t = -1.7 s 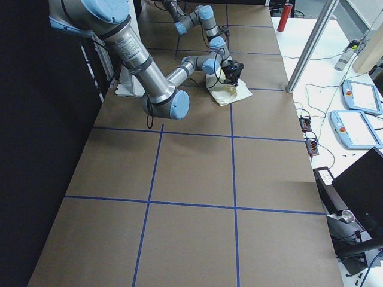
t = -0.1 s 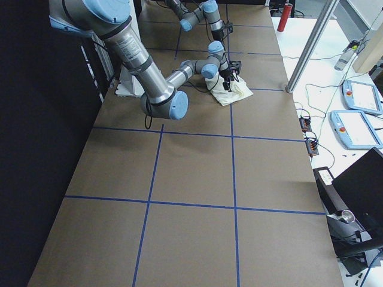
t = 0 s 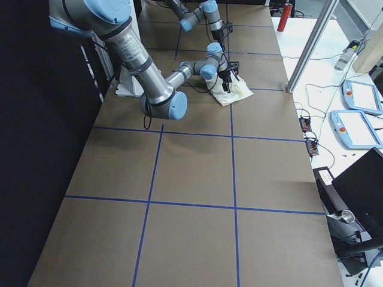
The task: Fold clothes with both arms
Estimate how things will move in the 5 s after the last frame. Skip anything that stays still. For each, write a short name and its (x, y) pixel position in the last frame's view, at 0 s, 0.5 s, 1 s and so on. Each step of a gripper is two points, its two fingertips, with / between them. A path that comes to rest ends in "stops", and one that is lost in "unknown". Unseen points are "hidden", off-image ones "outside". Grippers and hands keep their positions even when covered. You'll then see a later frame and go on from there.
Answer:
robot's left gripper: (224, 52)/(224, 58) (224, 52)/(224, 58) (224, 52)/(224, 58) (224, 52)/(223, 58) (217, 58)/(216, 62) (208, 65)/(206, 67) (204, 69)/(203, 71) (204, 71)/(203, 73) (209, 71)/(208, 73) stops
robot's right gripper: (231, 83)/(229, 93) (230, 89)/(231, 97) (242, 91)/(242, 100) (260, 88)/(259, 97) (266, 83)/(264, 93) (264, 84)/(263, 94) stops

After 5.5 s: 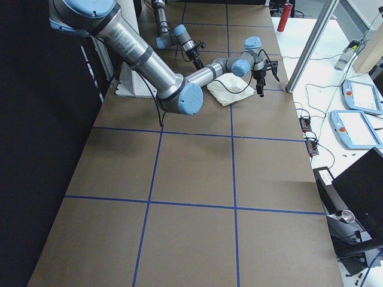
cream cloth garment: (228, 87) (229, 88) (229, 83) (229, 78) stops
robot's left gripper: (205, 73)/(204, 75) (205, 74)/(205, 75) (206, 70)/(206, 70) (220, 61)/(219, 61) (223, 59)/(223, 59) (224, 57)/(223, 58) (233, 49)/(227, 52) (235, 51)/(226, 54) (228, 56)/(219, 57) (225, 60)/(217, 61) (225, 61)/(217, 62)

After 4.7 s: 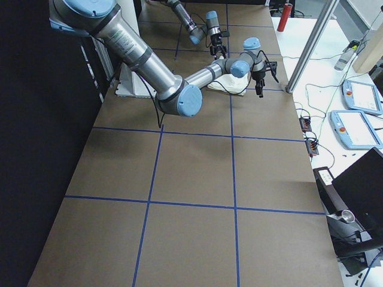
robot's left gripper: (225, 61)/(217, 62) (224, 61)/(217, 62) (226, 59)/(220, 60) (236, 46)/(232, 48) (242, 27)/(238, 32) (247, 2)/(241, 9) outside outside outside stops
robot's right gripper: (263, 87)/(262, 97) (263, 87)/(261, 97) (261, 86)/(259, 97) (260, 88)/(260, 99) (260, 105)/(264, 117) (255, 145)/(264, 161) (235, 178)/(240, 199) (215, 194)/(216, 216) (215, 196)/(216, 218) (214, 198)/(215, 220) (211, 200)/(212, 222)

